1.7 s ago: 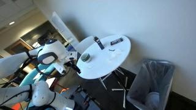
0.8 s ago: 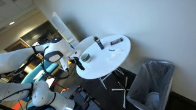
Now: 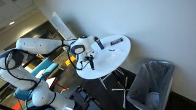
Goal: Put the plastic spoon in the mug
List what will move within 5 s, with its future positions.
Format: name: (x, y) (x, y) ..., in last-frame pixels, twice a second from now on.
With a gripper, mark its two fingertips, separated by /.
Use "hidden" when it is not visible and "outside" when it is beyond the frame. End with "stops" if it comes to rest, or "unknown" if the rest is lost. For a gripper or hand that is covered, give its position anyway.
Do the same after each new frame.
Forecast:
white plastic spoon: (92, 67) (92, 67) (92, 67) (92, 67) (92, 67) (92, 67) (92, 67) (90, 64) (87, 56) (84, 52) (84, 51)
gripper: (94, 70)/(92, 64) (93, 69)/(92, 63) (92, 67)/(92, 62) (93, 67)/(93, 62) (95, 67)/(95, 62) (95, 68)/(95, 64) (96, 66)/(96, 64) (95, 64)/(95, 63) (90, 53)/(90, 53) (86, 47)/(86, 47) (86, 47)/(85, 47)

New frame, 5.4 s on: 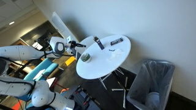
white plastic spoon: (85, 51) (85, 52) (86, 55) stops
gripper: (86, 46)/(85, 46) (85, 48)/(85, 48) (86, 51)/(85, 51) (86, 51)/(86, 51) (86, 50)/(85, 50) (85, 52)/(85, 52) (84, 51)/(84, 51) (85, 52)/(84, 52) (85, 51)/(84, 51) (85, 50)/(85, 50) (86, 53)/(85, 53)

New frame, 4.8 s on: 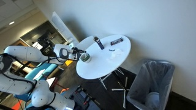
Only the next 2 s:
gripper: (86, 52)/(85, 52) (86, 52)/(84, 52) (84, 54)/(81, 53) (80, 56)/(77, 53) (76, 53)/(73, 50)

